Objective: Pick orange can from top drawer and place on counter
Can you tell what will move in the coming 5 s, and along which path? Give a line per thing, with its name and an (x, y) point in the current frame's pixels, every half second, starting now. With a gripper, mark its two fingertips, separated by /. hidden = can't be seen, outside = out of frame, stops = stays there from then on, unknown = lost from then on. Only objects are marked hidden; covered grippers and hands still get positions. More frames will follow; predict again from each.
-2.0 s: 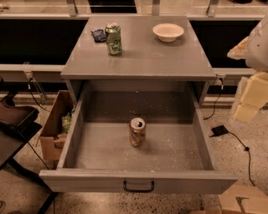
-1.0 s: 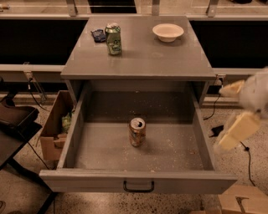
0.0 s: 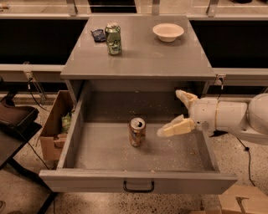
orange can: (137, 132) (137, 132) (137, 132) (137, 132) (136, 132) (129, 129) (131, 121) (150, 104) (172, 79) (174, 61) (176, 61)
robot gripper: (159, 133)/(176, 92) (154, 130)/(174, 90) (142, 136)/(161, 98) (126, 142)/(145, 108) (119, 143)/(134, 116) (117, 135)/(127, 119) (120, 127)/(128, 116) (138, 108)/(146, 98) (160, 82)/(168, 74) (163, 62)/(171, 58) (165, 63)/(173, 58)

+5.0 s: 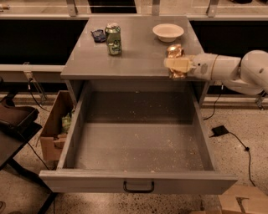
orange can: (176, 61) (197, 43) (200, 37) (195, 38) (191, 39) (187, 46) (185, 54) (183, 57) (184, 56) (184, 54) (183, 54)
robot gripper: (165, 63)/(173, 58) (186, 42)/(193, 38) (189, 35)/(198, 32) (184, 36)/(196, 32) (178, 37)/(194, 32) (175, 45)/(192, 39) (173, 53)/(191, 47) (171, 55)/(189, 49) (173, 53)/(191, 47) (172, 50)/(190, 45) (171, 50)/(190, 46)

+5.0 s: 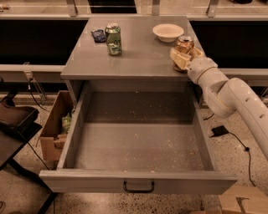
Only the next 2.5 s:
orange can: (183, 54) (183, 54) (184, 53) (181, 53) (174, 53) (139, 59)
robot gripper: (171, 50)/(190, 46) (170, 51)/(191, 46) (168, 54)/(196, 46) (157, 56)/(199, 40) (141, 43)/(182, 19) (125, 60)/(158, 14)

